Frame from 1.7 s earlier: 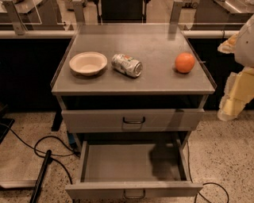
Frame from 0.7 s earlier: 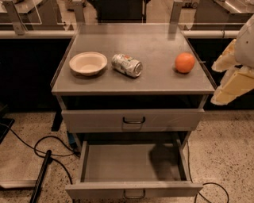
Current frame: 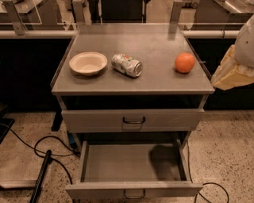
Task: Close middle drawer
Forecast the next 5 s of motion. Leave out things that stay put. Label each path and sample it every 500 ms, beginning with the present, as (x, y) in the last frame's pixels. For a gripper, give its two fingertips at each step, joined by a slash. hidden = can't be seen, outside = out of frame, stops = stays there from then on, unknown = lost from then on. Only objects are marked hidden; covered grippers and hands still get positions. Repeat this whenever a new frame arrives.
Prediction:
robot gripper: (212, 80)/(214, 86) (214, 87)/(215, 93) (208, 115)/(210, 121) (202, 146)/(204, 152) (201, 152)/(203, 158) (189, 175)/(190, 181) (177, 198)/(178, 201) (168, 201)/(170, 201) (167, 201)/(169, 201) (164, 201)/(165, 201) (160, 201)/(160, 201)

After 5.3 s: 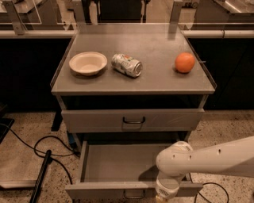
grey drawer with dark handle: (133, 167) (133, 167) (133, 167) (133, 165) (133, 165) (133, 159) (133, 152) stops
robot gripper: (158, 198)/(159, 201) (156, 195)/(159, 200) (156, 194)/(158, 199) (156, 193)/(158, 198) (156, 193)/(158, 199) (159, 185)/(155, 201) (163, 178)/(152, 201) (162, 181)/(154, 201) (158, 190)/(157, 201) (158, 189)/(159, 193) (160, 180)/(161, 184)

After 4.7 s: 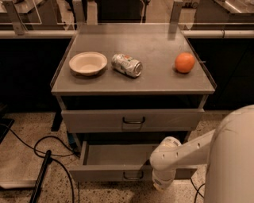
grey drawer with dark handle: (133, 152) (133, 152) (133, 151) (133, 149) (133, 149) (132, 143) (132, 140) (132, 140) (132, 140) (132, 139) (132, 136)
robot gripper: (158, 186)/(160, 190) (160, 178)/(162, 182) (162, 173)/(163, 177) (162, 171)/(163, 176) (164, 169)/(161, 182) (167, 163)/(155, 188) (167, 164)/(157, 186) (164, 166)/(161, 180) (161, 166)/(162, 171) (160, 158)/(160, 162) (160, 155)/(159, 161)

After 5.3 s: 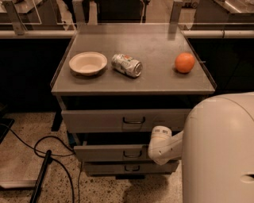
robot gripper: (160, 153)/(159, 163) (161, 153)/(157, 166) (165, 150)/(150, 174) (164, 151)/(152, 173) (162, 153)/(155, 168) (160, 155)/(158, 162) (159, 155)/(160, 159) (158, 152)/(158, 156) (157, 149)/(157, 153) stops

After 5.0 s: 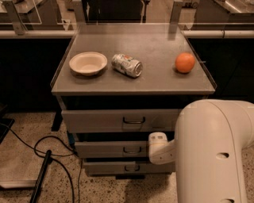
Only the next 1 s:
robot gripper: (157, 149)/(157, 153) (157, 148)/(156, 157) (160, 146)/(154, 167)

